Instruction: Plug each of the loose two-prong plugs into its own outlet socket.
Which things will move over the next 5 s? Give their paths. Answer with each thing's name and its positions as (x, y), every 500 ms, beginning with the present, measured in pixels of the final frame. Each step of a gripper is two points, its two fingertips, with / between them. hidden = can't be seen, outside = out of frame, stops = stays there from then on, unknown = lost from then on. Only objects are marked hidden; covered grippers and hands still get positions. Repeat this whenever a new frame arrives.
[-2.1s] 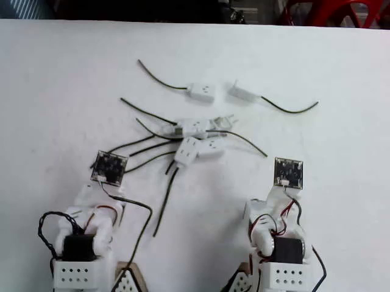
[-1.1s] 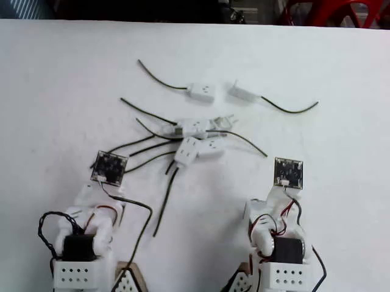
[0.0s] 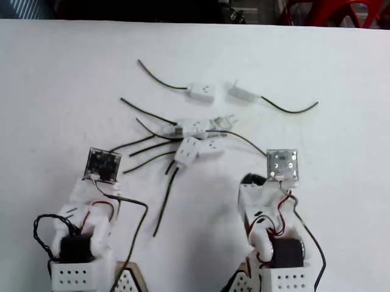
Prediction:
white two-prong plug with black cord: (199, 130) (199, 130) (199, 130) hidden hidden hidden hidden hidden (253, 177) stops
right gripper: (249, 175)/(258, 176) (214, 158)/(224, 152) (190, 144)/(202, 130) (190, 137)/(200, 123) (194, 137)/(203, 125) (200, 140)/(207, 132) (217, 152)/(226, 145) (235, 164)/(244, 159) (245, 172)/(255, 168) (245, 174)/(255, 170) (245, 176)/(255, 173)

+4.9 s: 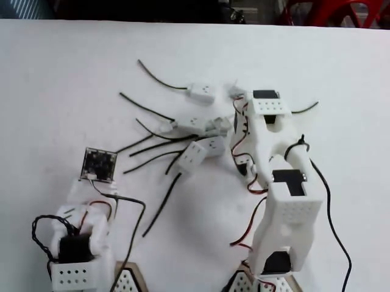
white two-prong plug with black cord: (251, 177) (251, 180) (250, 183) (238, 185) (210, 186) (183, 187) hidden hidden hidden hidden hidden
left gripper: (94, 181)/(102, 182) (94, 181)/(102, 182) (94, 181)/(102, 182) (99, 174)/(109, 176) (110, 155)/(126, 158) (121, 136)/(144, 141) (146, 146)/(166, 164) (149, 148)/(170, 165) (160, 150)/(182, 164) (175, 154)/(195, 170) (182, 152)/(197, 167)
right gripper: (245, 175)/(255, 172) (245, 181)/(255, 176) (245, 185)/(255, 180) (233, 188)/(243, 183) (207, 191)/(216, 185) (180, 194)/(189, 187) (170, 199)/(179, 191) (199, 172)/(207, 164) (240, 150)/(247, 143) (254, 150)/(261, 143) (254, 153)/(260, 145)

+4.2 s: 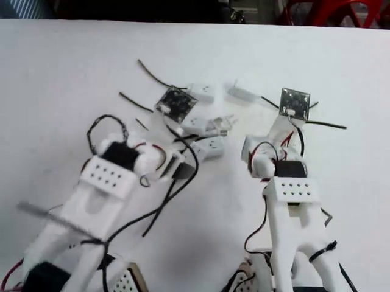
white outlet socket with black cord: (191, 159) hidden hidden (185, 181) (188, 187) (188, 184) (188, 184) (188, 183) (188, 182) (188, 182) (187, 186)
left gripper: (172, 155)/(193, 172) (178, 153)/(196, 169) (183, 156)/(197, 171) (180, 170)/(193, 187) (156, 156)/(177, 172) (104, 168)/(133, 170) (96, 184)/(124, 187) stops
right gripper: (254, 149)/(261, 141) (254, 151)/(260, 143) (253, 154)/(260, 146) (253, 155)/(260, 147) (243, 157)/(250, 149) (203, 166)/(211, 160) (189, 177)/(196, 170) (190, 182)/(196, 174) (191, 177)/(197, 169) (191, 176)/(198, 168) (192, 180)/(199, 172)

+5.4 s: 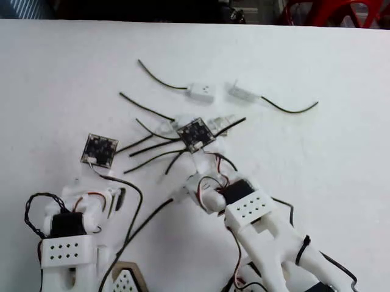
white outlet socket with black cord: (186, 190) (187, 192) (187, 196) (187, 198) (208, 164) (242, 104) (257, 70) (263, 76) (265, 74) (265, 69) (265, 69)
left gripper: (96, 187)/(124, 190) (96, 187)/(124, 190) (96, 187)/(124, 190) (96, 187)/(124, 190) (91, 187)/(118, 188) (86, 187)/(113, 187) stops
right gripper: (193, 184)/(199, 176) (194, 186)/(200, 178) (193, 190)/(200, 182) (193, 190)/(200, 182) (216, 160)/(222, 152) (253, 103)/(259, 94) (267, 73)/(273, 64) (269, 65)/(276, 50) (244, 86)/(253, 73) (214, 114)/(226, 106) (202, 134)/(216, 125)

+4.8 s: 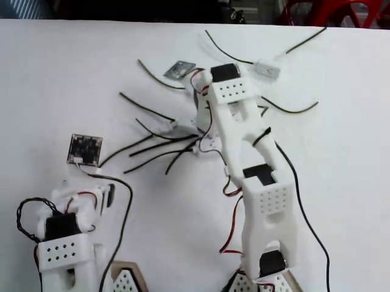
white outlet socket with black cord: (208, 148) (208, 148) (209, 153) (209, 155) (209, 159) (209, 164) (209, 168) stops
white two-prong plug with black cord: hidden hidden hidden hidden hidden hidden hidden hidden hidden (210, 142) (196, 155)
left gripper: (85, 187)/(113, 187) (85, 187)/(113, 187) (85, 187)/(113, 187) (85, 187)/(113, 187) (85, 187)/(113, 187) (85, 187)/(113, 187) (85, 187)/(113, 187) (85, 187)/(113, 187) (85, 187)/(113, 187) (81, 175)/(112, 175) (89, 151)/(125, 153)
right gripper: (202, 131)/(216, 123) (202, 139)/(216, 129) (205, 142)/(218, 131) (203, 143)/(217, 132) (202, 145)/(216, 134) (202, 148)/(214, 136) (200, 151)/(211, 141) (197, 150)/(206, 142) (199, 144)/(207, 137) (201, 138)/(209, 132) (187, 154)/(196, 147)

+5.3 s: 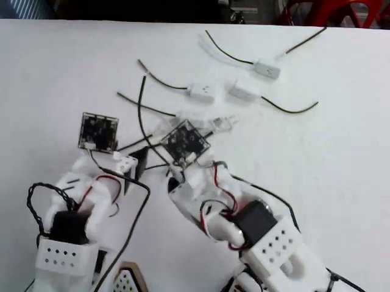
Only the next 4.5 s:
white outlet socket with black cord: hidden (209, 169) (209, 169) (209, 169) (209, 169) (209, 169) hidden (189, 201) hidden hidden
left gripper: (111, 141)/(147, 147) (145, 148)/(175, 166) (143, 152)/(172, 171) (176, 156)/(200, 181) (202, 154)/(222, 181) (208, 159)/(213, 178) (198, 168)/(206, 184) (190, 192)/(199, 209) (190, 207)/(201, 226) (191, 190)/(200, 212)
right gripper: (172, 180)/(180, 173) (172, 183)/(181, 176) (219, 140)/(227, 139) (275, 115)/(284, 120) (283, 114)/(291, 119) stops

